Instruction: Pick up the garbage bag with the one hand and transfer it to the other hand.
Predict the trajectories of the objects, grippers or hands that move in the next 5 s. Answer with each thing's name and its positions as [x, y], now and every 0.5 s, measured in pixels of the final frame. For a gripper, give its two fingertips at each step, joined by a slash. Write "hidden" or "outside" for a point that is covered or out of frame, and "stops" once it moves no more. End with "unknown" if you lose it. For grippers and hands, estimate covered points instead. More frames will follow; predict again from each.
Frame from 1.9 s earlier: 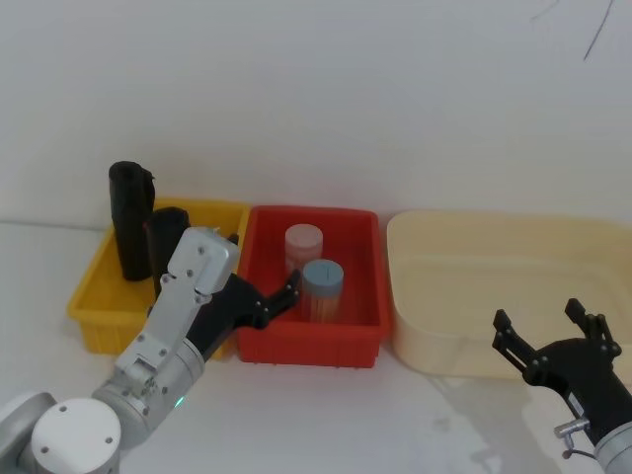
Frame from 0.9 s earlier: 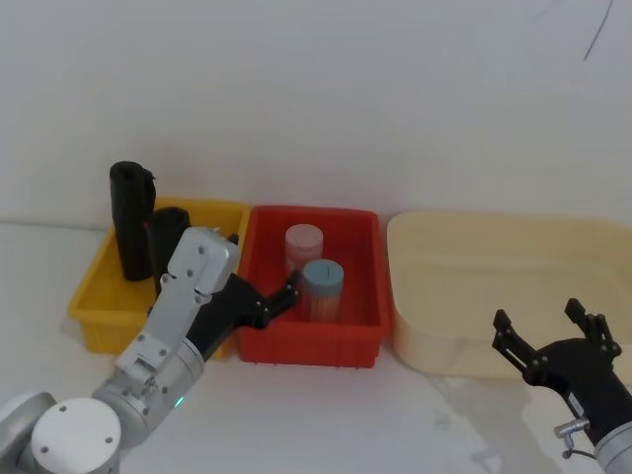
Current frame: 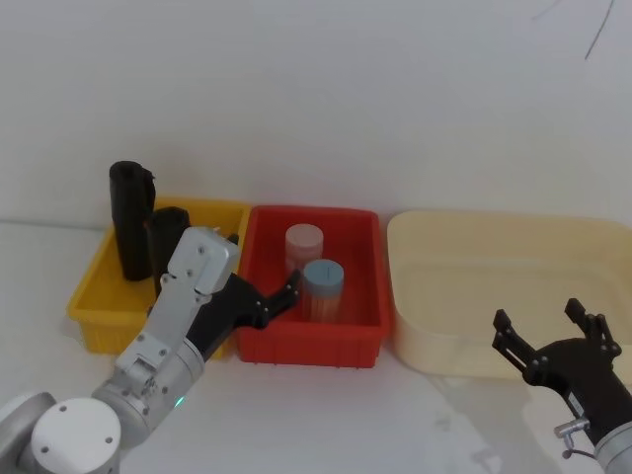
robot's left gripper: [251, 235]/[308, 272] [251, 235]/[308, 272] [252, 234]/[309, 272] [262, 236]/[322, 280] [200, 241]/[266, 288] [120, 232]/[188, 270] [104, 216]/[167, 247] [124, 213]/[182, 242] [134, 219]/[187, 245] [150, 216]/[200, 242] [172, 216]/[219, 242]
robot's right gripper: [497, 317]/[566, 305] [497, 317]/[566, 305] [496, 316]/[565, 304] [469, 313]/[534, 295] [420, 300]/[483, 276] [375, 288]/[436, 262] [354, 275]/[413, 249] [350, 267]/[408, 243] [348, 264]/[404, 241] [354, 260]/[410, 238] [354, 261]/[409, 239]

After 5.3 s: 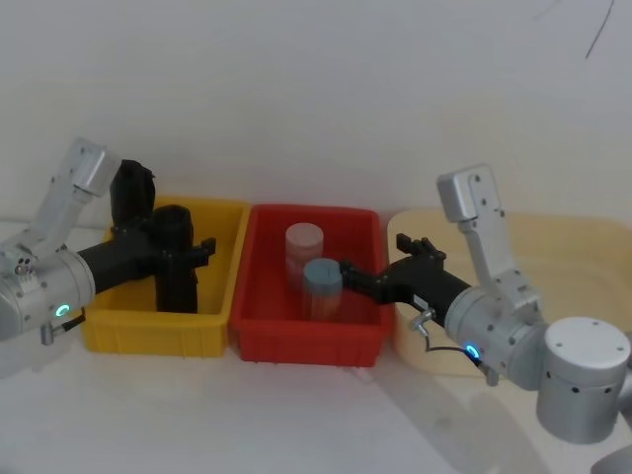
robot's left gripper: [177, 216]/[223, 242] [180, 215]/[225, 242] [181, 215]/[226, 241] [181, 215]/[226, 242] [181, 215]/[226, 241] [181, 215]/[226, 241] [181, 215]/[226, 241] [188, 219]/[220, 237] [194, 222]/[213, 233] stops
robot's right gripper: [343, 265]/[397, 242] [310, 275]/[362, 248] [293, 279]/[344, 250] [292, 279]/[341, 251] [297, 281]/[346, 254] [298, 288]/[346, 260] [303, 285]/[339, 264] stops

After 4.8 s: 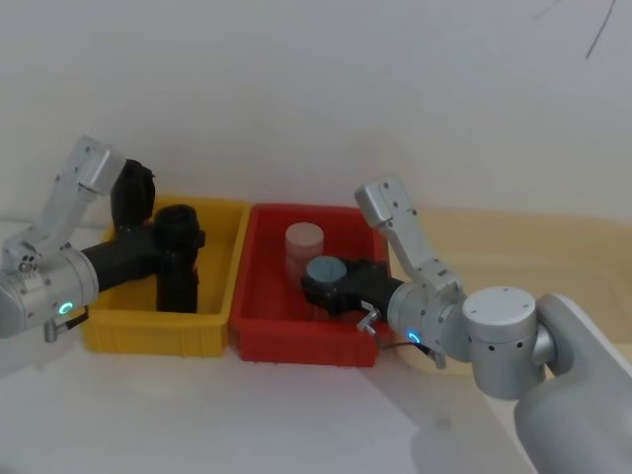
black garbage bag roll: [177, 261] [181, 255] [204, 192] [254, 132] [318, 133] [372, 133] [381, 130] stops
blue-lidded toothpick jar: [324, 290] [323, 285] [334, 240] [405, 173] [474, 186] [524, 216] [498, 294] [468, 282] stops
robot's left gripper: [195, 223]/[211, 233] [199, 214]/[215, 224] [226, 146]/[243, 158] [279, 85]/[295, 99] [343, 82]/[357, 94] [399, 89]/[411, 100] [408, 87]/[419, 98] stops
robot's right gripper: [305, 284]/[337, 266] [305, 277]/[337, 259] [315, 229]/[349, 214] [391, 154]/[429, 145] [482, 162]/[524, 154] [515, 188]/[557, 178] [502, 206]/[556, 192] [494, 210]/[555, 193] [452, 191]/[513, 168] [417, 170]/[479, 146] [384, 181]/[442, 156]

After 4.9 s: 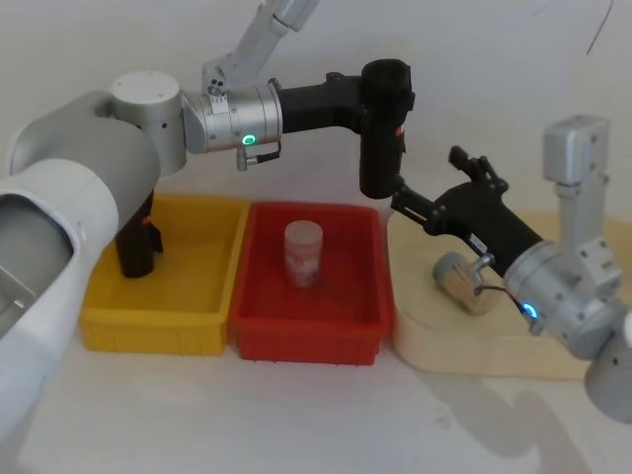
black garbage bag roll: [382, 129] [382, 129] [382, 129] [382, 129] [382, 129] [382, 129] [384, 126] [385, 126] [386, 125] [418, 119] [484, 118]
robot's left gripper: [410, 85]/[421, 97] [409, 85]/[421, 97] [409, 85]/[421, 97] [409, 85]/[421, 97] [409, 85]/[421, 97] [409, 85]/[421, 97] [409, 85]/[421, 97] [409, 85]/[421, 97] [406, 79]/[427, 102] [400, 74]/[431, 108] [400, 74]/[431, 108]
robot's right gripper: [390, 179]/[448, 155] [374, 166]/[431, 143] [369, 145]/[425, 124] [357, 146]/[410, 124] [351, 143]/[404, 122] [349, 137]/[398, 118] [356, 131]/[387, 120] [356, 130]/[387, 119] [357, 130]/[388, 119] [379, 124]/[410, 114] [453, 119]/[485, 112]

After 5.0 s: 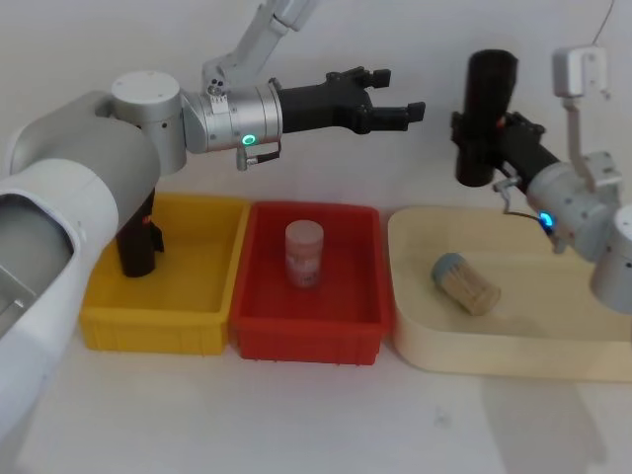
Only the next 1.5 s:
black garbage bag roll: [484, 118] [558, 141] [573, 255] [583, 315]
robot's right gripper: [453, 119]/[485, 112] [525, 145]/[559, 137] [536, 161]/[585, 148] [536, 168]/[597, 151]

